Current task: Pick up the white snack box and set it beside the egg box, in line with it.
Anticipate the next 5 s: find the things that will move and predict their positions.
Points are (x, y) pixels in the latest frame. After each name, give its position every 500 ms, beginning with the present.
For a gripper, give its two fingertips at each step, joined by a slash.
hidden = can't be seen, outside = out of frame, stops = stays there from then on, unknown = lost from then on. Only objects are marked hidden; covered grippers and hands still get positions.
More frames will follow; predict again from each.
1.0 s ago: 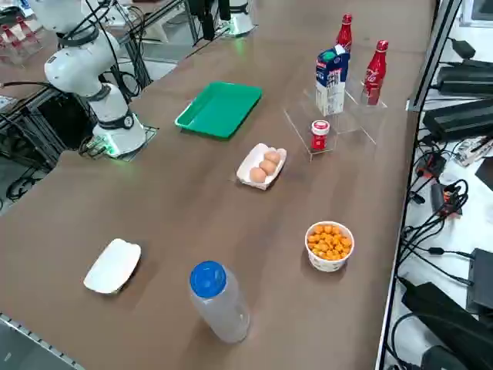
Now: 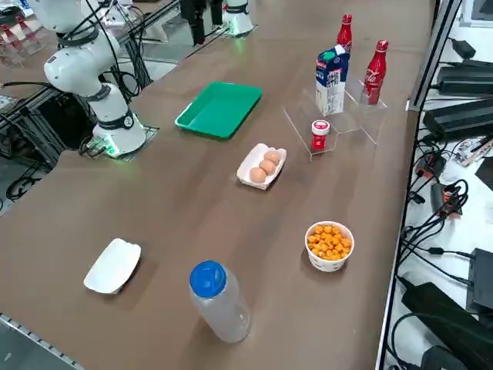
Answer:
white snack box: (112, 266) (112, 266) (112, 266) (112, 266) (112, 266) (112, 266) (121, 261) (155, 241) (189, 221) (210, 212) (217, 212)
gripper: (199, 43)/(217, 24) (142, 75)/(172, 61) (129, 153)/(159, 136) (128, 219)/(153, 198) (121, 249)/(145, 228) (118, 255)/(138, 237) (131, 249)/(133, 247) (132, 241)/(132, 240) (180, 194)/(180, 193) (237, 186)/(237, 186) (237, 200)/(237, 200)

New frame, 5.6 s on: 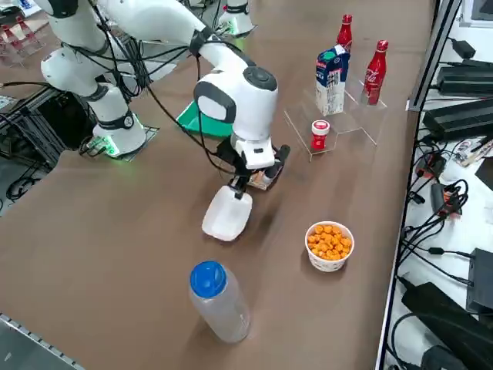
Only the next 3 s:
gripper: (240, 196)/(240, 195) (242, 200)/(242, 200) (240, 200)/(241, 200) (242, 201)/(242, 200) (241, 202)/(248, 192) (249, 159)/(263, 140) (248, 74)/(265, 51)

